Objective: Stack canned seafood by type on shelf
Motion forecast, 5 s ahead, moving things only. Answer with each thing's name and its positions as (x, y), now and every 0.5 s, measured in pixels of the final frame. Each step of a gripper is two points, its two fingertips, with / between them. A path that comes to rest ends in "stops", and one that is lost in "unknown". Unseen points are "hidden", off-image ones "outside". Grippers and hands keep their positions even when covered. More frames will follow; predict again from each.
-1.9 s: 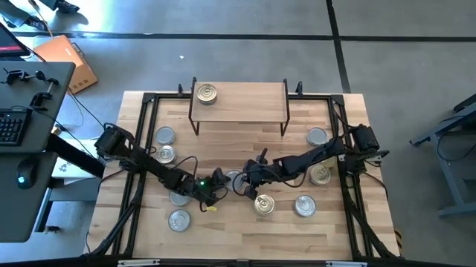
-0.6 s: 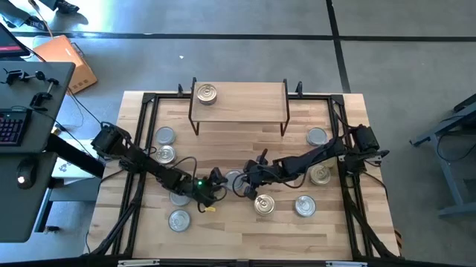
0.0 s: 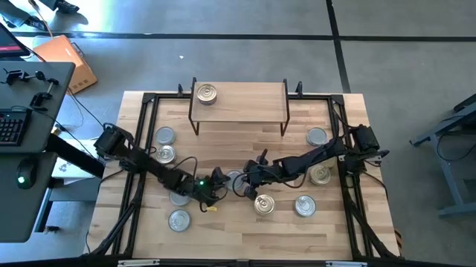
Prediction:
silver can: (234, 181) (234, 180) (235, 179) (235, 179) (234, 182) (235, 182) (238, 182) (241, 182) (242, 183) (241, 181) (241, 157)
robot's left gripper: (230, 179)/(225, 185) (230, 180)/(224, 186) (233, 177)/(228, 182) (232, 177)/(229, 181) (230, 179)/(228, 183) (235, 176)/(232, 181) (237, 174)/(235, 179) (236, 175)/(234, 184) (240, 177)/(239, 186) (240, 181)/(239, 186) (235, 154)/(234, 159)
robot's right gripper: (246, 181)/(246, 181) (247, 182)/(247, 182) (247, 181)/(247, 181) (247, 181)/(247, 181) (249, 178)/(249, 177) (240, 190)/(240, 178) (235, 185)/(236, 177) (243, 186)/(244, 181) (243, 190)/(243, 184) (242, 190)/(243, 185) (255, 184)/(262, 170)

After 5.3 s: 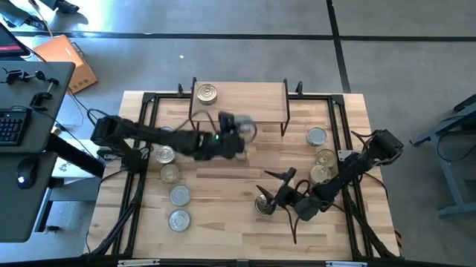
silver can: (245, 124) (237, 98) (240, 97) (242, 98) (243, 99) (244, 99) (244, 99) (243, 97) stops
robot's left gripper: (239, 121)/(239, 127) (232, 95)/(233, 101) (235, 94)/(235, 101) (237, 96)/(237, 103) (237, 97)/(237, 107) (239, 99)/(238, 110) (241, 98)/(240, 111) (242, 94)/(243, 99) (243, 93)/(243, 94) (241, 92)/(242, 92) (238, 94)/(238, 94)

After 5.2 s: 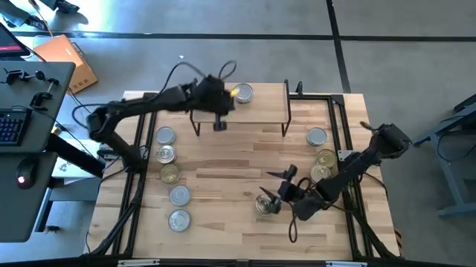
silver pull-tab can: hidden hidden (304, 206) (304, 206) (304, 206) (304, 206) (298, 201) (269, 178) (249, 176) stops
robot's left gripper: (234, 109)/(234, 109) (216, 139)/(216, 139) (206, 158)/(206, 158) (206, 158)/(206, 158) (205, 158)/(205, 158) (205, 158)/(205, 158) (205, 158)/(205, 158) (214, 163)/(214, 163) (227, 170)/(227, 170) (236, 175)/(236, 175) (249, 167)/(249, 167)
robot's right gripper: (260, 187)/(266, 173) (278, 185)/(285, 174) (299, 192)/(305, 184) (308, 179)/(309, 178) (310, 171)/(310, 171) (298, 206)/(298, 205) (297, 207)/(297, 207) (269, 180)/(269, 180) (243, 180)/(243, 180) (257, 174)/(257, 174) (255, 178)/(257, 173)

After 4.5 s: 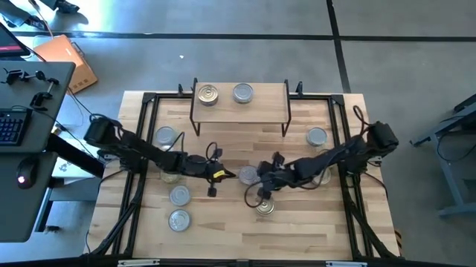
silver pull-tab can: (249, 176) (249, 176) (250, 176) (249, 176) (249, 177) (248, 175) (247, 175) (247, 175) (252, 165) (261, 119) (268, 102)
robot's left gripper: (236, 175)/(236, 175) (249, 167)/(249, 167) (251, 165)/(251, 165) (249, 167)/(249, 167) (248, 169)/(248, 169) (248, 167)/(248, 167) (247, 167)/(247, 167) (246, 167)/(246, 167) (238, 167)/(238, 167) (220, 164)/(220, 164) (216, 161)/(216, 161)
robot's right gripper: (257, 174)/(257, 174) (255, 178)/(257, 173) (255, 185)/(257, 179) (252, 193)/(252, 185) (251, 190)/(251, 183) (248, 185)/(249, 178) (249, 184)/(248, 172) (249, 180)/(248, 174) (253, 166)/(255, 160) (263, 120)/(265, 114) (269, 105)/(270, 99)

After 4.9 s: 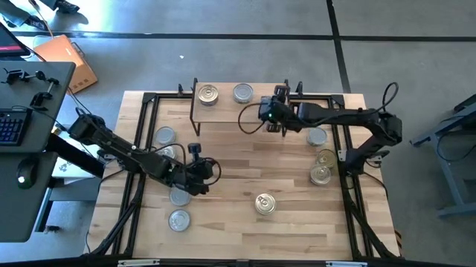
robot's right gripper: (269, 106)/(270, 100) (267, 103)/(268, 96) (269, 106)/(269, 98) (271, 109)/(272, 97) (274, 104)/(277, 93) (265, 100)/(268, 96) (270, 97)/(270, 97) (269, 93)/(269, 93) (246, 100)/(246, 100) (246, 93)/(246, 93) (247, 97)/(247, 97)

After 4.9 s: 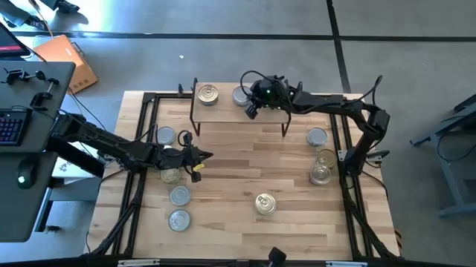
robot's left gripper: (213, 154)/(213, 154) (213, 154)/(213, 154) (213, 154)/(213, 154) (213, 154)/(213, 154) (213, 154)/(213, 154) (213, 154)/(213, 154) (211, 160)/(211, 160) (211, 162)/(211, 162) (211, 162)/(211, 162) (213, 171)/(213, 171) (212, 171)/(212, 171)
robot's right gripper: (247, 97)/(247, 97) (247, 96)/(247, 96) (246, 96)/(246, 96) (241, 112)/(241, 112) (240, 106)/(240, 106) (239, 106)/(239, 106) (233, 151)/(233, 151) (266, 192)/(266, 192) (299, 179)/(299, 179) (289, 183)/(289, 183) (255, 205)/(255, 202)

